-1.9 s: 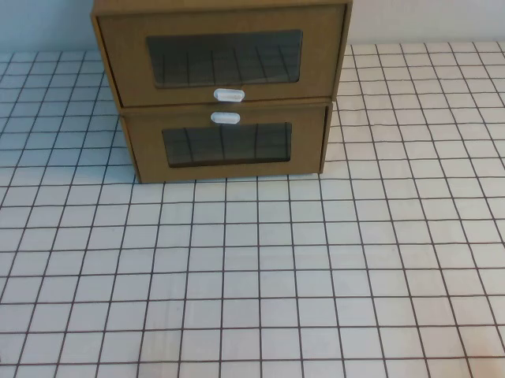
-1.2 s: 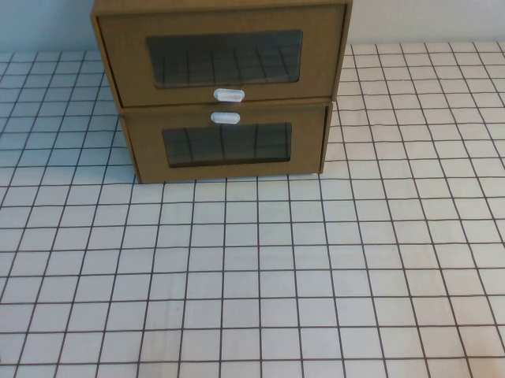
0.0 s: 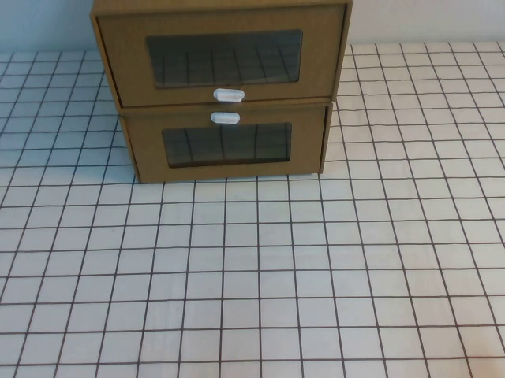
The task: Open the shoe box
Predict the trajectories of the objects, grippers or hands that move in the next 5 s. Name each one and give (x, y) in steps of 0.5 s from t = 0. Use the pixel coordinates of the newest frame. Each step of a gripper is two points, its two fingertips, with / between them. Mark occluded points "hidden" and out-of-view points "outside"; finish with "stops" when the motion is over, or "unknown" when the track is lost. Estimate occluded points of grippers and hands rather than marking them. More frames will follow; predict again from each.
right gripper: outside outside outside outside outside outside outside outside (319, 185)/(328, 169) (230, 129)/(256, 118) (226, 122)/(253, 114)

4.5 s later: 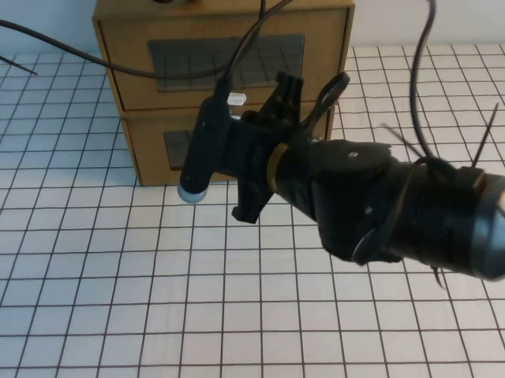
brown cardboard shoe box drawer: (227, 58) (228, 61) (228, 63) (228, 65) (228, 65) (228, 65) (228, 65) (228, 65) (231, 67) (237, 70) (243, 72)
right gripper: (230, 129)/(256, 118) (226, 122)/(253, 114) (221, 114)/(250, 109) (216, 107)/(247, 105) (217, 107)/(247, 105) (217, 107)/(246, 105) (218, 106)/(246, 105) (220, 106)/(245, 104) (224, 107)/(247, 106) (231, 112)/(254, 110) (238, 117)/(261, 114)

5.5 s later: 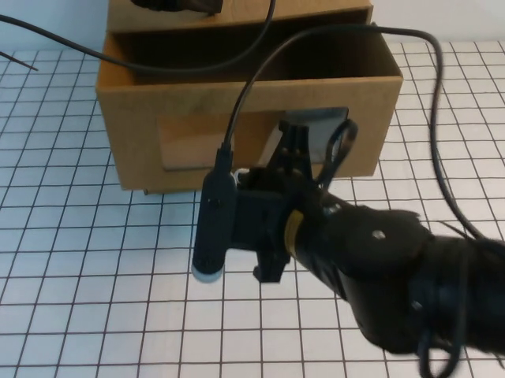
brown cardboard shoe box drawer: (249, 103) (257, 132) stops
left gripper: (218, 13)/(221, 4) (218, 13)/(221, 4) outside outside outside outside outside outside (17, 306)/(2, 302) stops
right gripper: (242, 176)/(267, 173) (255, 243)/(281, 239) (298, 246)/(332, 240) (396, 138)/(422, 118) outside outside outside outside outside outside outside

